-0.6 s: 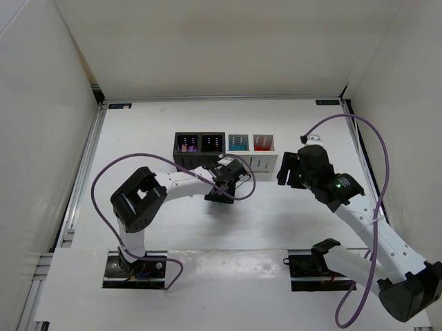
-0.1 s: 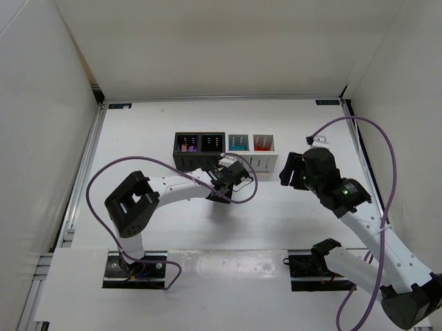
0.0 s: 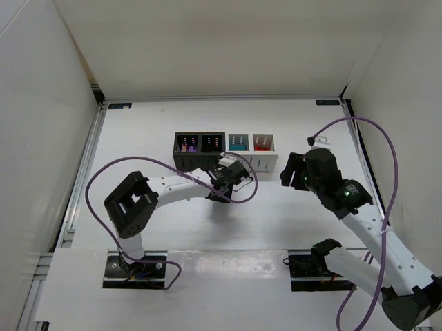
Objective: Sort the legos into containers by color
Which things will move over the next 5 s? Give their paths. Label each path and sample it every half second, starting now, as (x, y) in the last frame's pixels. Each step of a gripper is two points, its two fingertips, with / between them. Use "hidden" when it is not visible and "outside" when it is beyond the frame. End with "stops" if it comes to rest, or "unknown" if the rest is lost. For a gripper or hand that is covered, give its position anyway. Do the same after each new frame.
robot's left gripper: (213, 196)/(223, 198) (212, 164)/(222, 166) (207, 146)/(219, 148) (201, 145)/(218, 147) (160, 180)/(184, 177) (139, 209)/(162, 202) stops
robot's right gripper: (280, 175)/(297, 177) (281, 175)/(298, 178) (286, 174)/(303, 178) (285, 176)/(302, 179) (243, 194)/(261, 189) (213, 197)/(218, 182) (213, 197)/(215, 181) (212, 199)/(214, 182) (209, 195)/(211, 182) (212, 194)/(217, 182) (218, 197)/(221, 190)

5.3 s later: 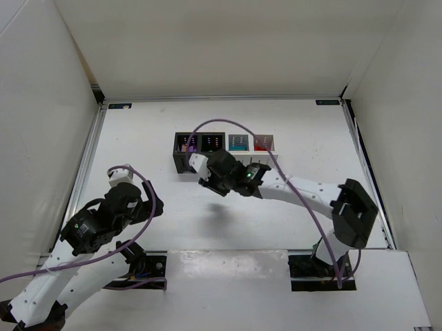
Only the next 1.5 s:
robot's right gripper: (213, 187)/(216, 180) (205, 141)/(210, 135) (204, 144)/(212, 134) (211, 141)/(229, 125)

